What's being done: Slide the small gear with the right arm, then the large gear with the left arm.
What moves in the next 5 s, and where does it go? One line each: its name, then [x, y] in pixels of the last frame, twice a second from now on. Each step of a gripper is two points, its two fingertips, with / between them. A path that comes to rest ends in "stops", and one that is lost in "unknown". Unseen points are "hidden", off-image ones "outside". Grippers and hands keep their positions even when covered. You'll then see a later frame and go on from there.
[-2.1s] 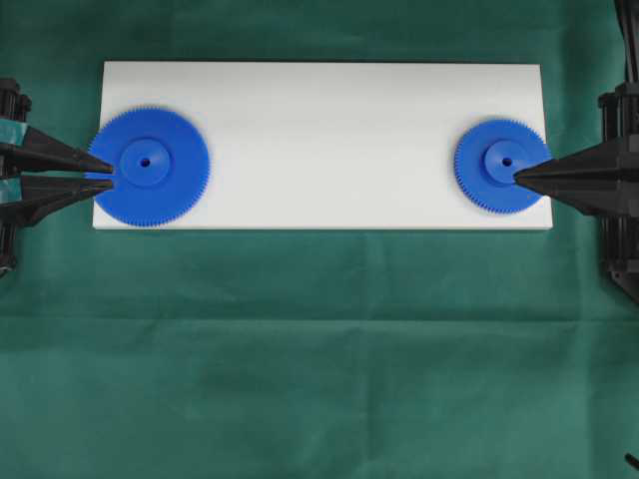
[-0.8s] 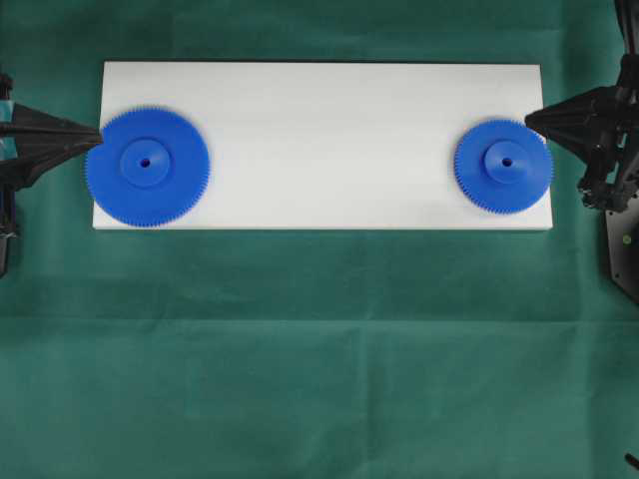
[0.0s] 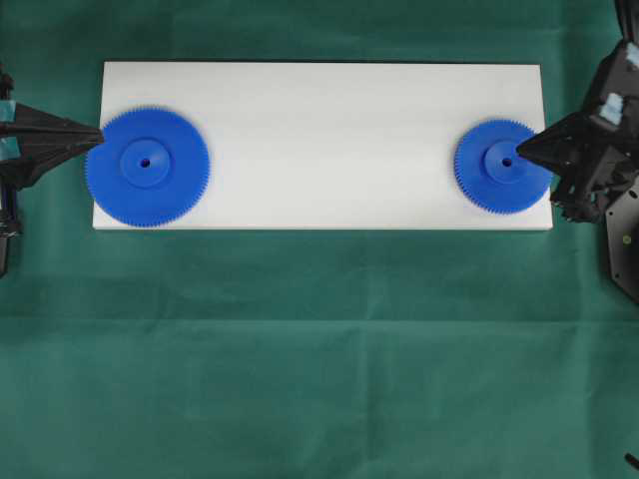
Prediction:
small blue gear: [503, 167] [503, 167] [502, 166] [469, 163] [390, 155] [313, 148] [278, 155] [244, 161] [261, 159] [314, 150] [390, 149]
large blue gear: [148, 167] [148, 167] [148, 167] [148, 167] [148, 167] [148, 167] [138, 168] [129, 170] stops
robot's left gripper: [90, 129]/[90, 129] [92, 133]/[92, 133] [92, 134]/[92, 134] [92, 134]/[92, 134] [92, 134]/[92, 134] [92, 135]/[92, 135] [93, 140]/[93, 140] [92, 141]/[92, 141] [93, 145]/[93, 145] [93, 151]/[93, 151] [83, 159]/[83, 159]
robot's right gripper: [516, 164]/[531, 139] [502, 175]/[518, 152] [499, 176]/[515, 154] [498, 177]/[514, 155] [466, 169]/[482, 147] [310, 166]/[322, 139] [232, 179]/[241, 149] [234, 180]/[243, 151] [235, 180]/[244, 150] [296, 173]/[306, 144] [423, 162]/[437, 138]

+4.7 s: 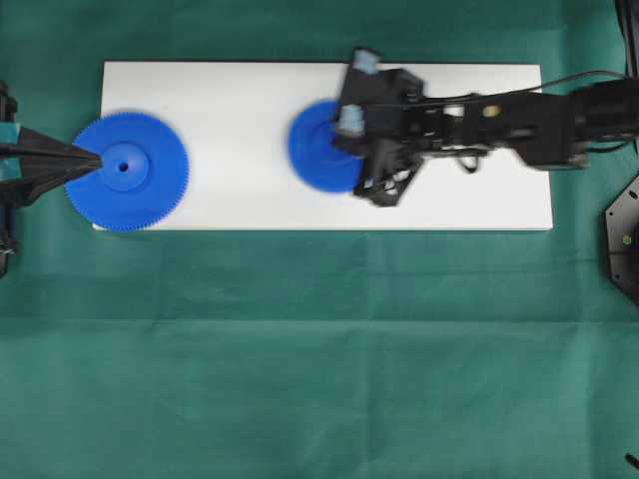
small blue gear: [336, 146] [429, 151] [503, 155] stops
robot's left gripper: [89, 154]/[89, 155] [84, 160]/[84, 160] [92, 163]/[92, 163] [106, 168]/[106, 169] [109, 168]/[109, 168] [112, 164]/[112, 164] [107, 174]/[107, 174] [101, 167]/[101, 167] [99, 151]/[99, 151] [118, 160]/[118, 160] [128, 159]/[128, 159]
robot's right gripper: [348, 161]/[360, 134] [468, 169]/[484, 146] [509, 166]/[526, 144] [507, 162]/[523, 139] [498, 126]/[511, 98] [513, 127]/[525, 97] [512, 126]/[524, 96] [511, 126]/[522, 96] [510, 126]/[522, 96] [507, 128]/[518, 98] [506, 131]/[517, 101]

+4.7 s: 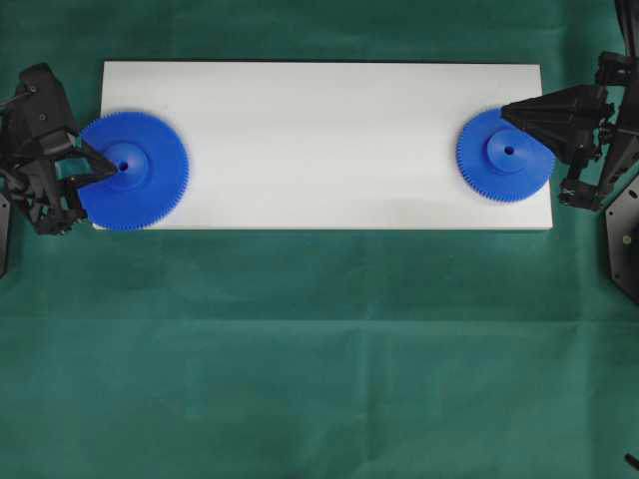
large blue gear: [127, 171] [127, 171] [127, 171] [127, 171] [134, 168] [173, 155] [328, 135] [408, 153] [408, 154] [398, 156] [298, 147]
robot's left gripper: [119, 162]/[119, 162] [138, 159]/[138, 159] [130, 165]/[130, 165] [122, 164]/[122, 164] [125, 162]/[125, 162] [172, 148]/[172, 148] [342, 133]/[342, 133] [416, 153]/[416, 153] [414, 154]/[414, 154] [408, 155]/[408, 155] [279, 146]/[279, 146]
robot's right gripper: [506, 131]/[517, 101] [506, 133]/[516, 102] [504, 142]/[514, 111] [504, 146]/[513, 115] [503, 148]/[512, 117] [502, 149]/[511, 118] [502, 150]/[510, 118] [502, 153]/[511, 122] [510, 156]/[517, 124] stops

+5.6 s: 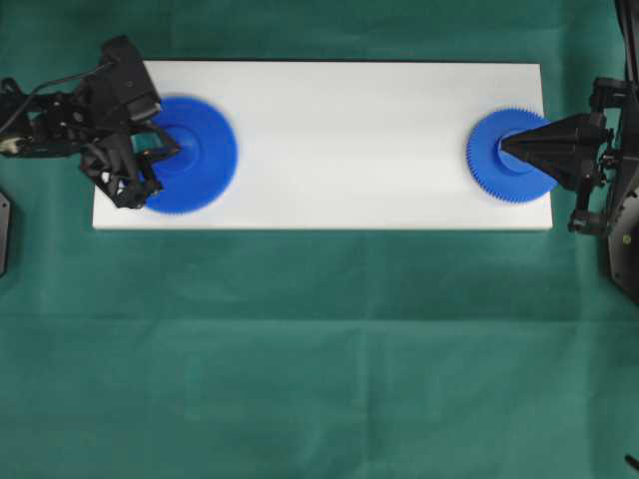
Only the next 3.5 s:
large blue gear: [177, 155] [164, 156] [150, 159] [145, 160] stops
robot's left gripper: [163, 155]/[163, 155] [151, 154]/[151, 154] [147, 150]/[147, 150] [146, 135]/[146, 135] [146, 134]/[146, 134] [146, 120]/[146, 120] [128, 111]/[128, 111] [71, 125]/[71, 125]

